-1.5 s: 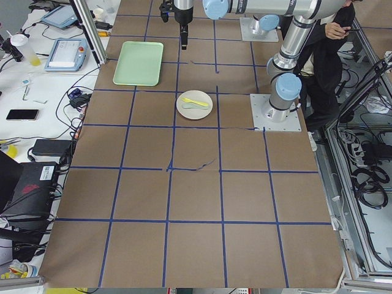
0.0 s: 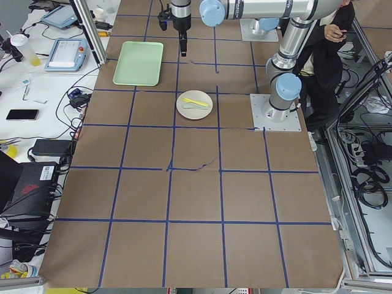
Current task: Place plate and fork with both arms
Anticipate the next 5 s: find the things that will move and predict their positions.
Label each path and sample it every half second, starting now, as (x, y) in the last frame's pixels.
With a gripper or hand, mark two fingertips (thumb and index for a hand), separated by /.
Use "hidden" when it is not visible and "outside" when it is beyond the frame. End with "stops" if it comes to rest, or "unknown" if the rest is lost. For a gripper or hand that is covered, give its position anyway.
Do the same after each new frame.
round white plate: (194, 105) (194, 105) (194, 105) (193, 104) (187, 100) (175, 93) (153, 74) (140, 64) (134, 59) stops
yellow plastic fork: (195, 102) (195, 102) (195, 102) (194, 101) (188, 97) (177, 90) hidden hidden hidden hidden hidden
pale green spoon: (195, 107) (195, 107) (195, 107) (194, 106) (188, 102) (176, 94) hidden hidden hidden hidden hidden
robot's left gripper: (184, 56)/(183, 44) (184, 96)/(183, 83) (191, 122)/(190, 109) (194, 123)/(192, 115) (192, 119)/(192, 118) (178, 107)/(178, 107) (156, 86)/(156, 85) (139, 72)/(139, 72) (135, 71)/(135, 70) (136, 71)/(136, 70) (136, 74)/(136, 67)

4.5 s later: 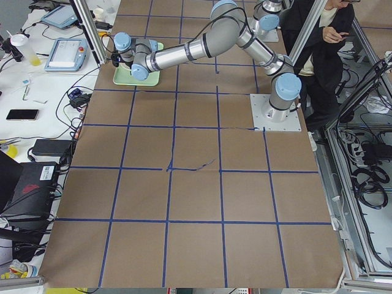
robot's left gripper: (136, 71)/(136, 70) (136, 74)/(136, 67) (141, 76)/(141, 64) (154, 62)/(155, 50) (173, 47)/(173, 35) (178, 43)/(178, 31) (178, 43)/(178, 31) (178, 44)/(178, 31) stops
robot's right gripper: outside outside outside outside outside outside (173, 1)/outside (153, 26)/(153, 17) (144, 46)/(145, 37) (140, 56)/(140, 49) (139, 59)/(140, 54)

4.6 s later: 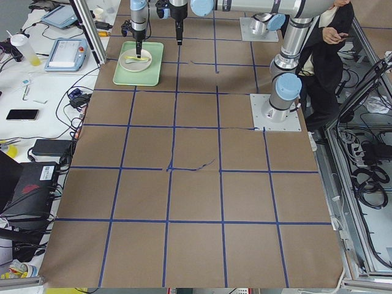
dark smartphone: (346, 36) (346, 37) (345, 38) (341, 40) (337, 41) (333, 48) (331, 63) (338, 78) (345, 88) (351, 94) (352, 95)
hand on the left: (338, 34)/(342, 40) (338, 34)/(342, 40) (338, 35)/(341, 41) (334, 37)/(337, 43) (330, 39)/(333, 46) (326, 46)/(328, 52) (325, 61)/(326, 67) (333, 74)/(333, 81) (340, 85)/(340, 92) (346, 89)/(345, 96) (347, 90)/(346, 97)

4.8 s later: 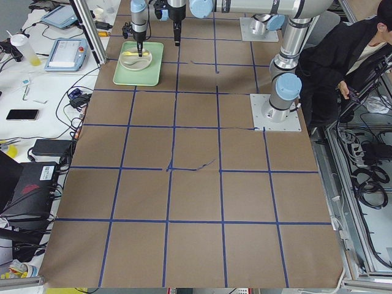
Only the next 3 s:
yellow plastic fork: (135, 54) (137, 51) (138, 49) stops
dark smartphone: (353, 97) (351, 94) (348, 91) (345, 88) (344, 85) (343, 82) (343, 80)
hand on the left: (349, 92)/(348, 99) (346, 89)/(345, 96) (343, 86)/(342, 93) (341, 83)/(339, 90) (341, 80)/(339, 88) (341, 78)/(339, 85) (341, 76)/(339, 83)
robot's right gripper: (141, 56)/(141, 55) (138, 47)/(138, 46) (142, 45)/(142, 44) (144, 45)/(144, 42) (153, 34)/(153, 25) (173, 11)/(173, 2) outside

